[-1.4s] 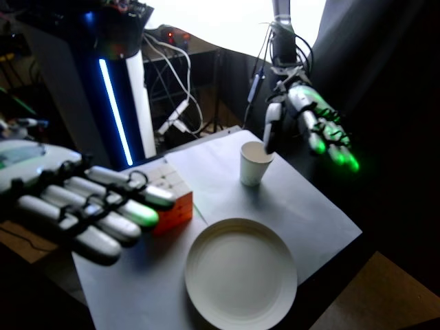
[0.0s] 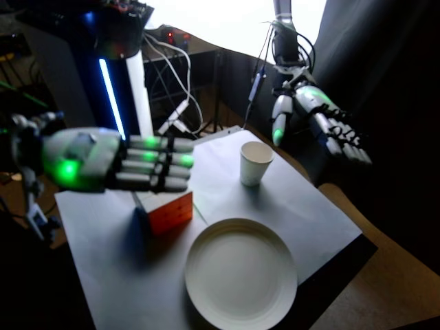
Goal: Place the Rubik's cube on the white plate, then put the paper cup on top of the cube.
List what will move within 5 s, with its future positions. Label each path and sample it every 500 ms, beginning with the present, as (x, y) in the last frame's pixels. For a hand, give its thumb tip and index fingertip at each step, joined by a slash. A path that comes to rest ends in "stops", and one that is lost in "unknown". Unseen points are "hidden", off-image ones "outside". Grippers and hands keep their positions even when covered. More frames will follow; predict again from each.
Rubik's cube: (161, 199) (161, 199) (161, 198) (171, 188) (193, 212) (218, 244) (237, 267) stops
left robot hand: (146, 153)/(192, 145) (150, 178)/(198, 183) (149, 179)/(194, 192) (160, 162)/(202, 173) (180, 181)/(224, 201) (201, 211)/(248, 244) (222, 222)/(279, 254) (208, 195)/(269, 221) (155, 167)/(206, 172) (113, 182)/(130, 208) (119, 176)/(138, 199)
right robot hand: (276, 144)/(338, 155) (276, 148)/(338, 160) (277, 149)/(337, 163) (278, 150)/(335, 164) (278, 151)/(335, 164) (278, 151)/(336, 163) (279, 151)/(337, 161) (275, 148)/(335, 160) (265, 132)/(320, 133) (237, 122)/(285, 128) (233, 137)/(275, 156)

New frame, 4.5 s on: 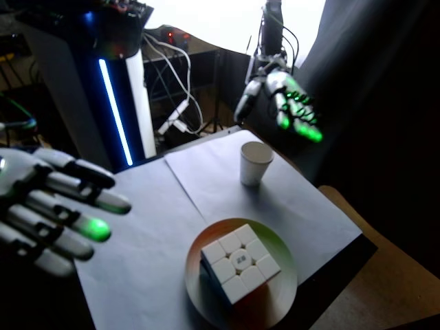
white paper cup: (255, 164) (255, 164) (256, 164) (254, 154) (268, 156) (279, 178) (269, 205) (252, 219) (241, 229) (232, 234) (225, 237)
left robot hand: (113, 182)/(130, 208) (119, 176)/(138, 199) (122, 177)/(141, 199) (123, 178)/(144, 197) (125, 180)/(147, 198) (126, 183)/(149, 201) (128, 187)/(151, 205) (129, 187)/(152, 208) stops
right robot hand: (237, 122)/(285, 128) (233, 137)/(275, 156) (241, 156)/(276, 174) (240, 146)/(266, 156) (251, 148)/(277, 153) (260, 166)/(289, 176) (253, 189)/(280, 209) (240, 194)/(258, 226) (231, 198)/(244, 244) (223, 202)/(256, 259) (225, 189)/(276, 233)

